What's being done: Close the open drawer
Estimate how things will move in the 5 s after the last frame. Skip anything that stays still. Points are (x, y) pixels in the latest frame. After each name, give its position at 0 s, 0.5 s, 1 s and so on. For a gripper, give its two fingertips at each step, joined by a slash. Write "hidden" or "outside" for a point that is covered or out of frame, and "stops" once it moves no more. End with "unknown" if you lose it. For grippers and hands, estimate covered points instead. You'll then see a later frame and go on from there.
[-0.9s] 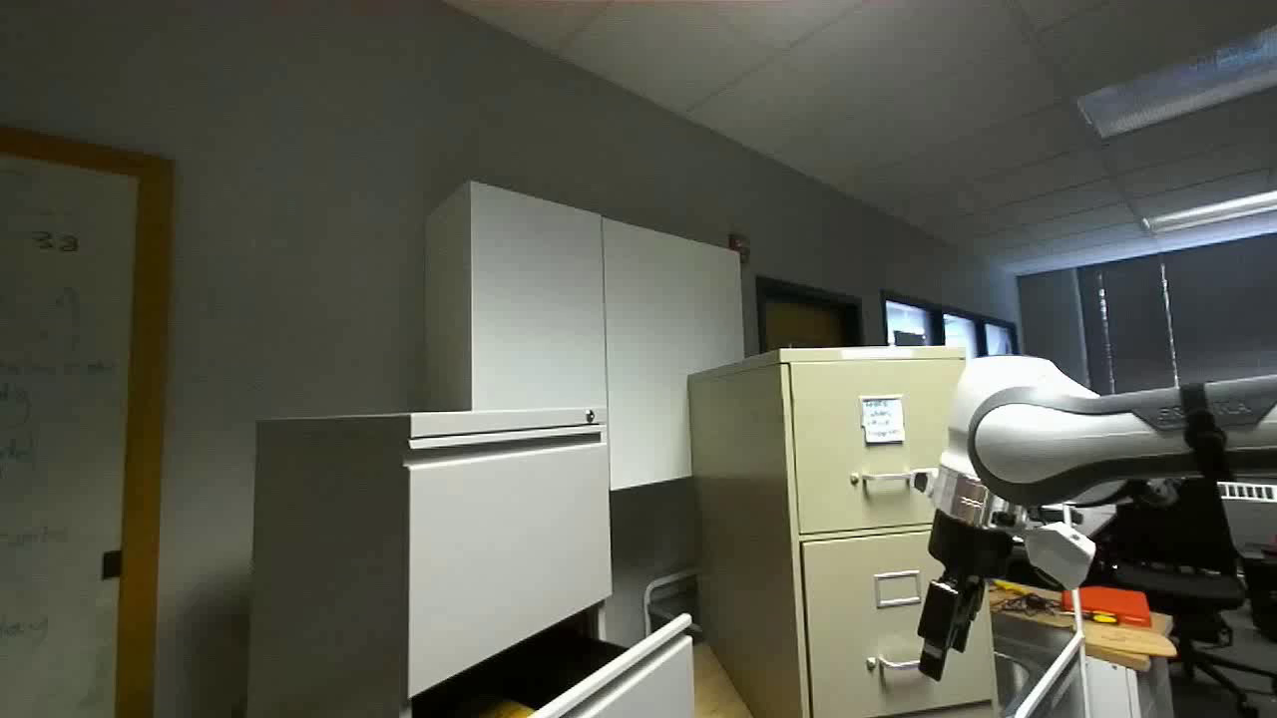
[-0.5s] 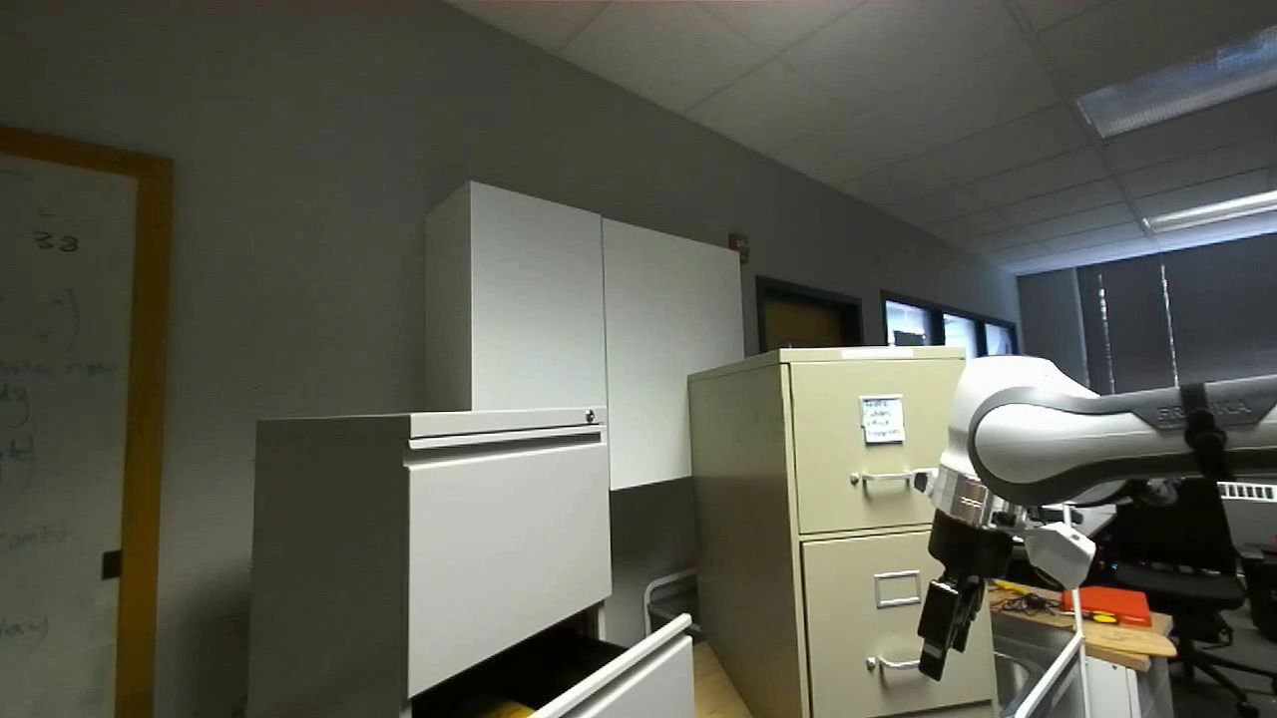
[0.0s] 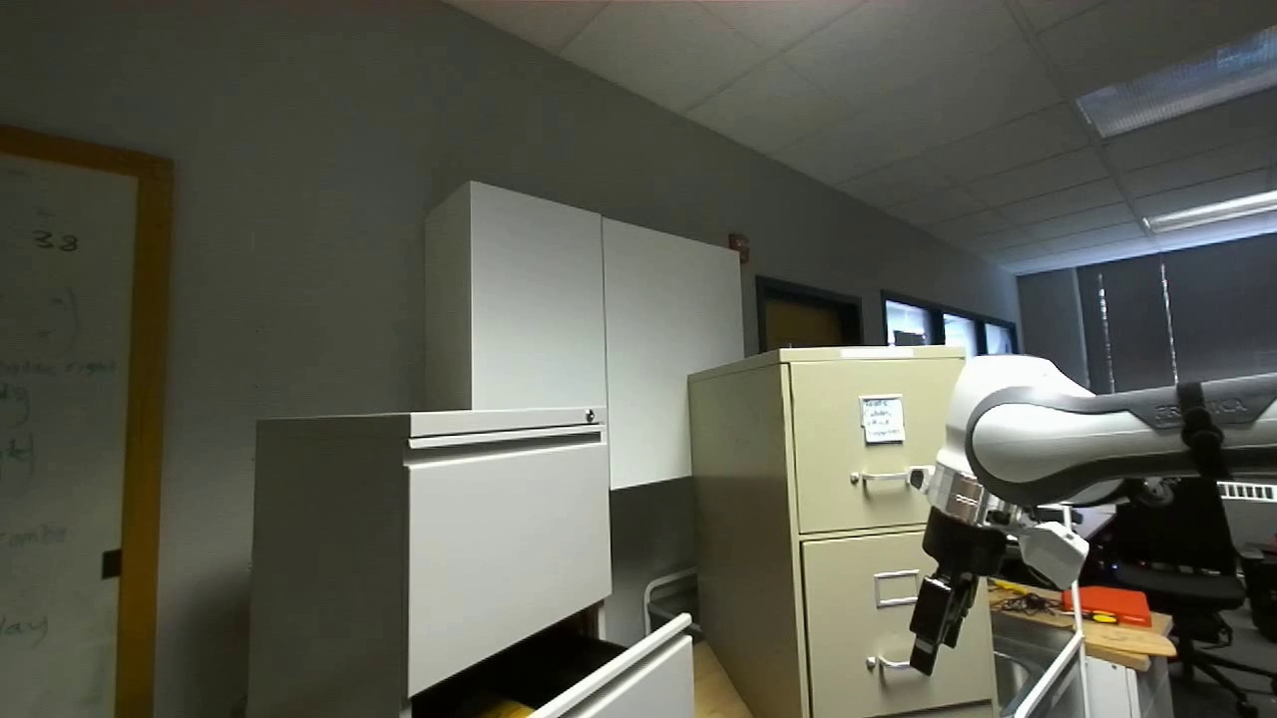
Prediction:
gripper: (947, 646)/(924, 670) (880, 645)/(854, 667) (794, 671)/(770, 693) (717, 693)/(710, 700) outside (591, 693)/(590, 693) (560, 671)/(560, 671) (580, 594)/(580, 594) (622, 617)/(621, 617) (651, 646)/(651, 646) (702, 716)/(702, 716)

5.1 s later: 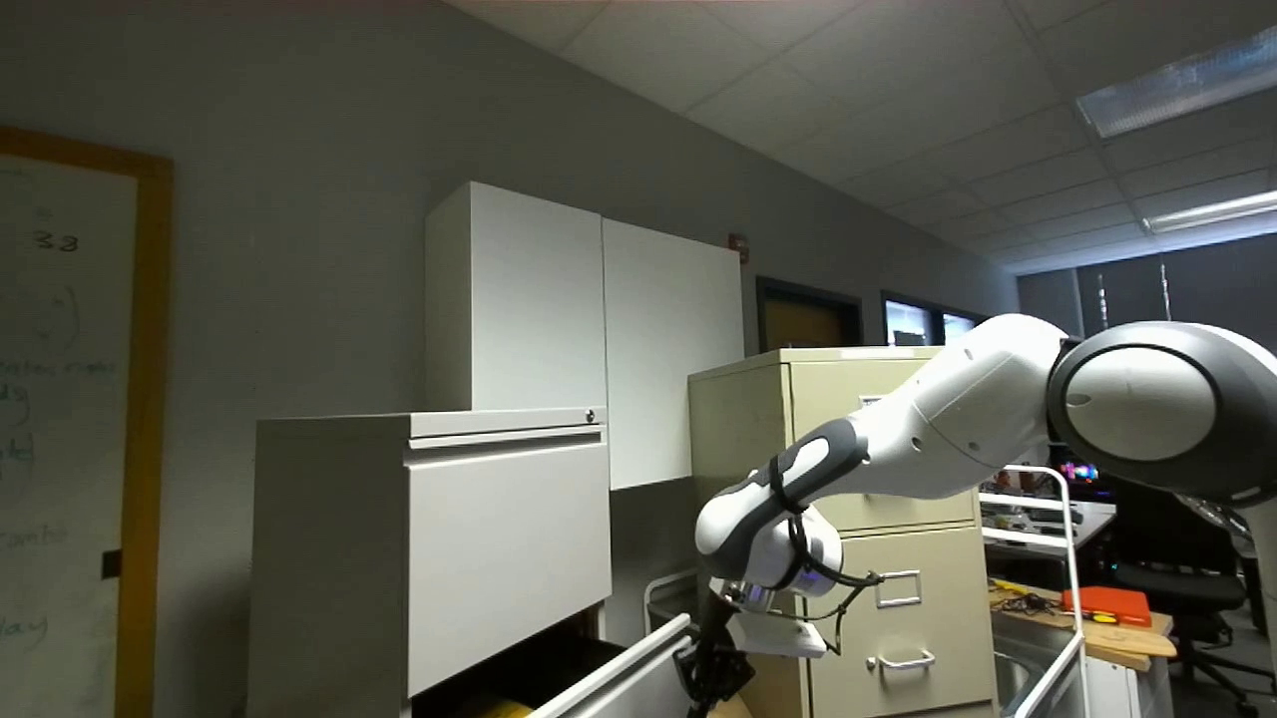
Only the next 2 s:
light grey cabinet drawer: (587, 686) (585, 686) (572, 686) (558, 686) (547, 686)
gripper: outside (639, 710)/(638, 710) (618, 705)/(618, 705) (577, 692)/(577, 692) (542, 679)/(541, 678)

